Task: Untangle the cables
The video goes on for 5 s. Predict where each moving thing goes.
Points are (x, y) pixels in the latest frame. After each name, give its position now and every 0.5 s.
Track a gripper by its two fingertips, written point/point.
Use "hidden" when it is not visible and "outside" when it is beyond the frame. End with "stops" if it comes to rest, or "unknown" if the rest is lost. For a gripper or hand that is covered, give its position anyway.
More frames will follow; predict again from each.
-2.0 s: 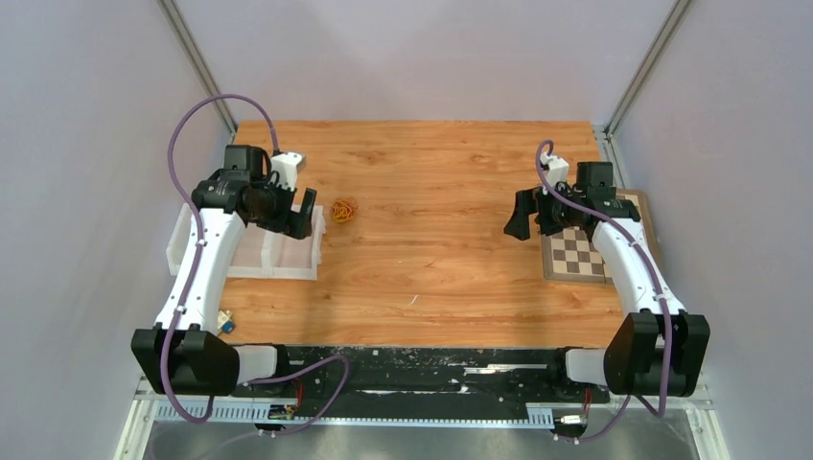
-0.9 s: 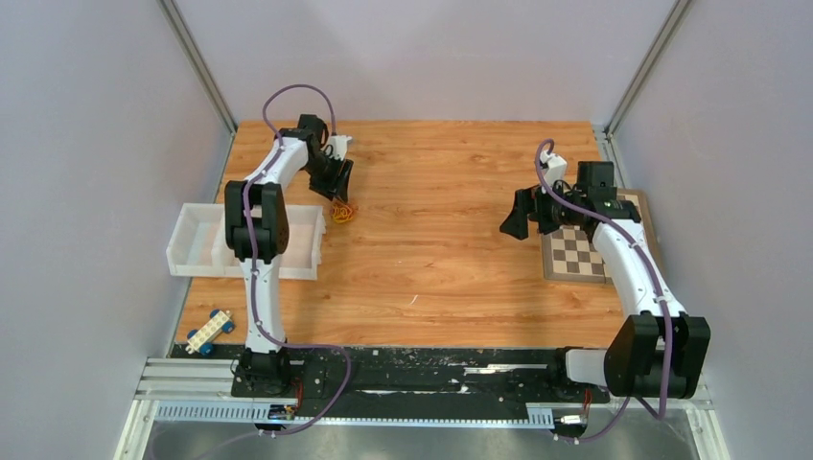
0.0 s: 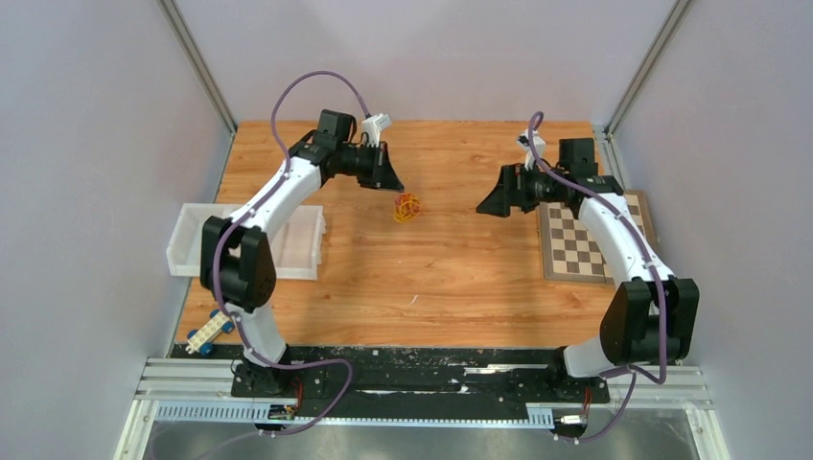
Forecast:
orange cable: (408, 206) (440, 228) (458, 222) (453, 224) (460, 221) (507, 196) (540, 186) (555, 168) (531, 177) (453, 227) (446, 239)
orange cable: (408, 206) (440, 228) (458, 222) (452, 224) (458, 221) (495, 196) (521, 185) (534, 164) (513, 176) (457, 231) (455, 247)
yellow cable: (405, 208) (437, 231) (454, 224) (448, 226) (444, 223) (428, 196) (403, 173) (385, 145) (376, 145) (391, 187) (441, 243)
yellow cable: (405, 208) (437, 231) (454, 224) (448, 226) (448, 223) (456, 196) (457, 178) (456, 154) (450, 165) (447, 230) (457, 253)
thin purple cable: (408, 205) (439, 227) (457, 221) (452, 222) (456, 219) (482, 195) (498, 183) (498, 162) (478, 172) (438, 219) (436, 225)
robot's left gripper: (405, 190)/(405, 190) (441, 200)/(441, 200) (384, 177)/(384, 177) (419, 210)/(432, 218) (421, 219)/(421, 219) (346, 196)/(346, 196) (300, 165)/(300, 165) (261, 128)/(261, 128) (263, 114)/(263, 114) (319, 133)/(339, 132) (392, 231)/(405, 231)
robot's right gripper: (477, 209)/(497, 202) (441, 222)/(444, 219) (468, 223)/(469, 223) (459, 220)/(459, 220) (475, 212)/(476, 211) (554, 195)/(555, 195) (598, 188)/(599, 188) (620, 175)/(621, 175) (606, 169)/(607, 169) (493, 212)/(509, 205) (469, 227)/(483, 223)

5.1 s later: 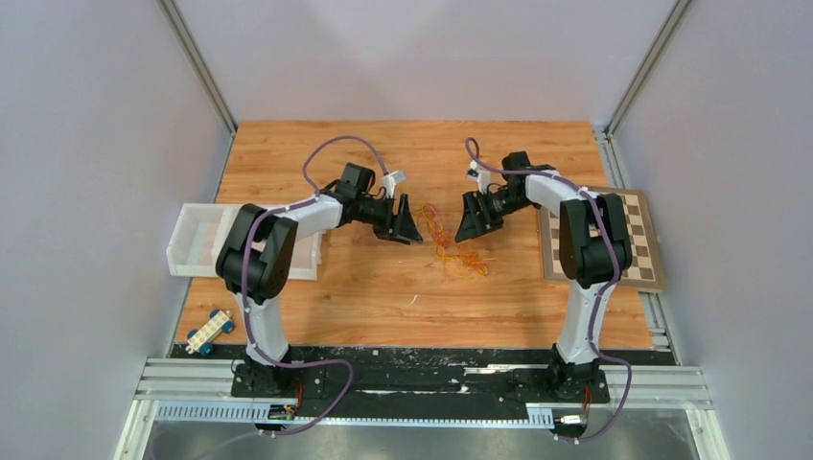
orange cable: (445, 241) (448, 245) (448, 236) (448, 226) (460, 210) (482, 189) (531, 185) (569, 187) (617, 184) (582, 183) (517, 185)
orange cable: (455, 252) (456, 255) (451, 245) (450, 236) (454, 220) (458, 199) (439, 197) (453, 203) (437, 202) (440, 207) (465, 213)
yellow cable: (455, 258) (451, 260) (449, 252) (449, 244) (443, 235) (428, 225) (356, 226) (354, 219) (330, 205) (345, 186) (372, 195)
yellow cable: (460, 259) (457, 262) (452, 252) (451, 244) (447, 234) (437, 222) (378, 220) (384, 218) (359, 215) (360, 201) (392, 195)
thin purple cable: (436, 226) (436, 227) (440, 228) (444, 225) (446, 216) (444, 204) (375, 222) (375, 222) (352, 215) (355, 187) (381, 181)
robot's left gripper: (410, 241)/(422, 240) (426, 250)/(439, 245) (432, 255)/(441, 248) (432, 246)/(441, 242) (447, 242)/(455, 237) (413, 233)/(413, 233) (329, 218)/(329, 218) (311, 216)/(311, 216) (284, 194)/(284, 194) (310, 151)/(310, 151) (346, 144)/(368, 143)
robot's right gripper: (457, 239)/(470, 236) (445, 245)/(446, 245) (438, 221)/(438, 221) (444, 201)/(444, 201) (439, 200)/(438, 200) (509, 160)/(509, 160) (594, 154)/(595, 154) (620, 155)/(621, 155) (649, 155)/(650, 155) (611, 150)/(612, 150) (531, 131)/(532, 131)

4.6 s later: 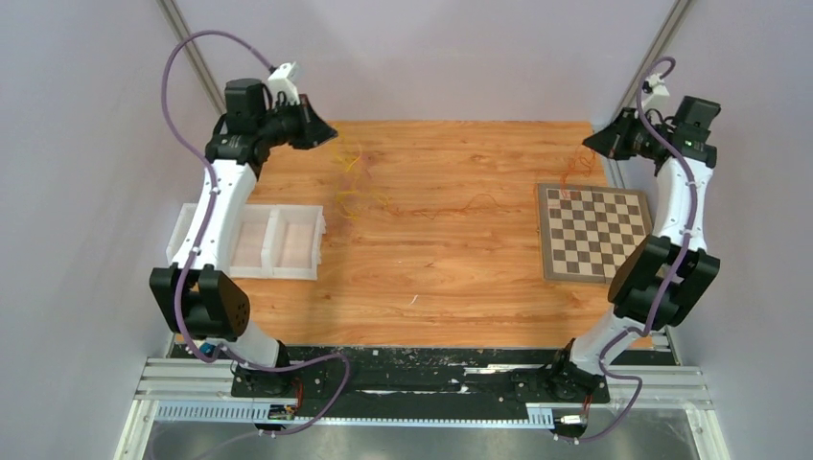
orange cable: (565, 182) (501, 185) (472, 218) (449, 242) (430, 201) (428, 193) (475, 163) (467, 164) (464, 155) (484, 133) (505, 127)
orange cable: (445, 207) (472, 215) (455, 246) (437, 256) (427, 238) (427, 239) (444, 228) (447, 225) (447, 227) (442, 231) (425, 235)
yellow cable: (353, 180) (378, 199) (379, 200) (379, 200) (377, 206) (377, 208) (379, 203) (372, 205) (371, 204) (376, 200) (379, 198)
yellow cable: (365, 196) (401, 194) stops
thin purple cable: (360, 178) (389, 182) stops
robot's left gripper: (334, 132)/(334, 132) (355, 160)/(375, 163) (428, 195)/(433, 223) (460, 233)/(460, 233) (443, 204)/(443, 204) (440, 194)/(440, 194) (377, 200)/(388, 203) (383, 130)/(397, 162) (448, 171)/(451, 180) (399, 222)/(399, 222) (367, 215)/(383, 238)
robot's right gripper: (587, 141)/(588, 141) (511, 142)/(511, 142) (465, 192)/(465, 191) (452, 203)/(451, 201) (459, 216)/(465, 199) (440, 217)/(441, 216) (494, 134)/(495, 133) (492, 111)/(493, 109) (473, 130)/(474, 129) (516, 87)/(517, 86) (528, 77)/(529, 76)

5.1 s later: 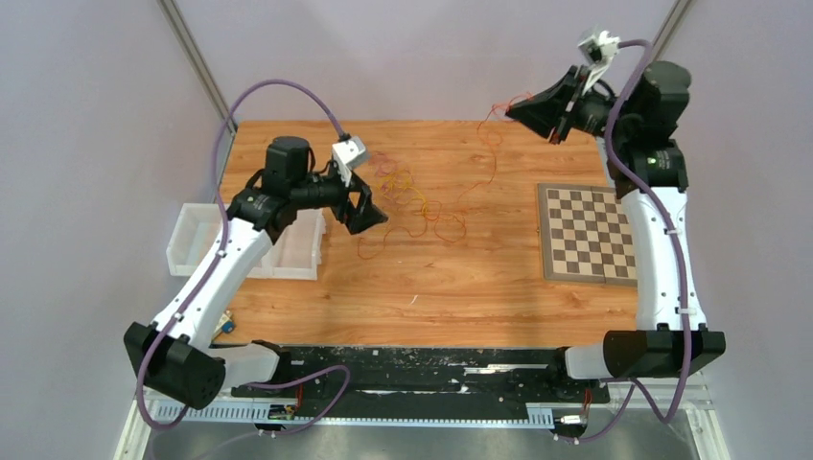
orange cable: (493, 144) (427, 222) (420, 231) (347, 208) (237, 179) (193, 209) (181, 200) (193, 227) (201, 235) stops
robot's left gripper: (371, 191)/(388, 218) (415, 172)/(425, 202) (437, 193)/(437, 193) (347, 160)/(347, 160) (216, 149)/(216, 149) (162, 167)/(162, 167) (139, 147)/(139, 147) (165, 186)/(165, 186) (179, 214)/(179, 214) (186, 228)/(205, 228) (272, 161)/(300, 172)
robot's right gripper: (505, 110)/(506, 109) (446, 182)/(447, 181) (440, 192)/(440, 191) (475, 175)/(482, 153) (478, 182)/(489, 161) (478, 188)/(491, 167) (479, 187)/(491, 167) (478, 188)/(491, 168) (478, 188)/(491, 168) (478, 188)/(490, 168) (480, 192)/(499, 174)

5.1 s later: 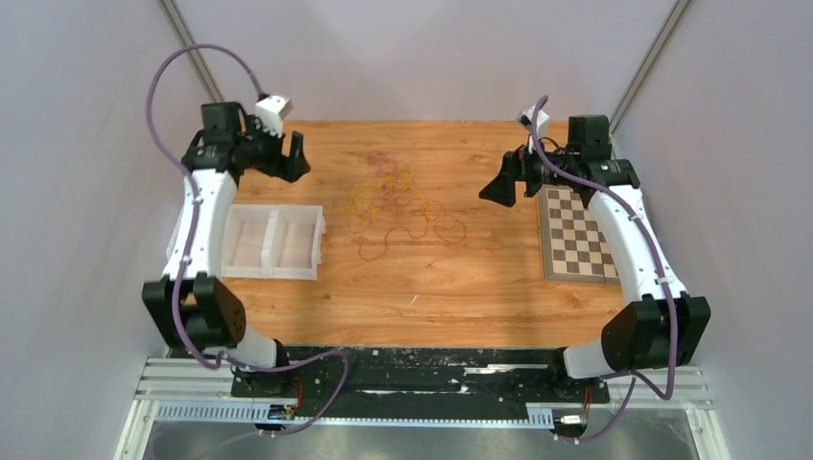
yellow cable: (372, 203) (372, 203) (372, 203) (372, 203) (372, 203) (372, 203) (389, 181) (414, 139) (421, 103) (402, 85) (382, 88)
yellow cable: (405, 194) (405, 194) (405, 194) (405, 194) (405, 194) (405, 194) (407, 194) (410, 200) (415, 210) (428, 190) (447, 192)
thin purple cable: (389, 182) (389, 182) (389, 182) (389, 182) (389, 182) (389, 182) (389, 182) (394, 189) (405, 207) (413, 206) (433, 205)
robot's left gripper: (283, 157)/(309, 168) (350, 187)/(359, 188) (360, 196)/(372, 199) (357, 188)/(364, 202) (365, 202)/(367, 212) (374, 212)/(374, 213) (391, 160)/(391, 160) (415, 91)/(415, 91) (425, 39)/(425, 39) outside outside
robot's right gripper: (480, 194)/(500, 177) (482, 217)/(502, 202) (481, 221)/(500, 207) (481, 221)/(500, 207) (479, 223)/(498, 211) (479, 225)/(498, 213) (478, 211)/(497, 196) (435, 166)/(457, 141) (412, 171)/(423, 165) (436, 195)/(439, 195) (454, 202)/(455, 202)

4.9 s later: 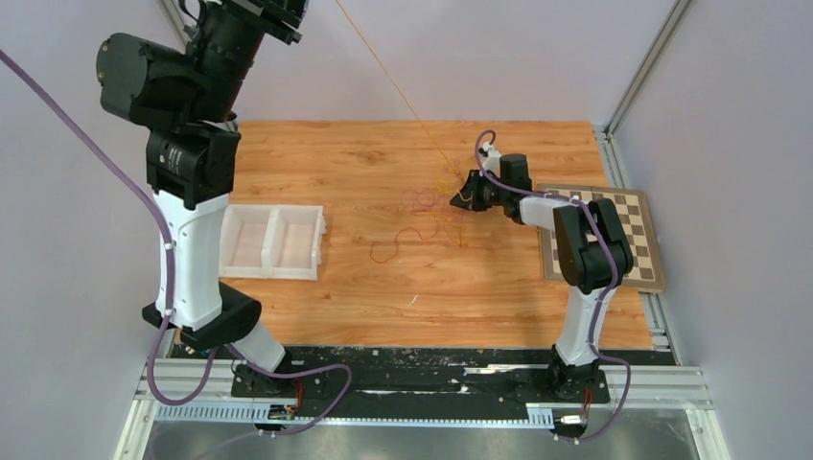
orange cable: (415, 239) (420, 239) (442, 239) stops
yellow cable: (394, 83) (305, 120) (348, 217) (364, 257) (383, 280) (388, 279) (425, 217) (410, 181) (382, 203) (375, 274) (370, 297)
yellow cable: (446, 193) (455, 182) (463, 185) (456, 186) (452, 183) (455, 191) (453, 196) (444, 221) stops
thin purple cable: (432, 205) (443, 206) (469, 220) (467, 220) (465, 220) (465, 219) (464, 224) (468, 220) stops
robot's left gripper: outside (264, 44)/(264, 44) (334, 216)/(342, 216) (392, 217)/(400, 240) (437, 213)/(444, 238) (454, 213)/(454, 213) (450, 174)/(450, 174) (402, 107)/(402, 107) (396, 138)/(396, 138) (367, 234)/(367, 234) (346, 273)/(356, 288)
robot's right gripper: (453, 201)/(455, 201) (465, 200)/(466, 200) (476, 180)/(477, 180) (465, 181)/(466, 180) (463, 181)/(464, 180) (463, 180)/(464, 179) (465, 188)/(467, 187) (485, 203)/(486, 203) (475, 210)/(499, 201) (477, 221)/(499, 207) (473, 225)/(493, 213)

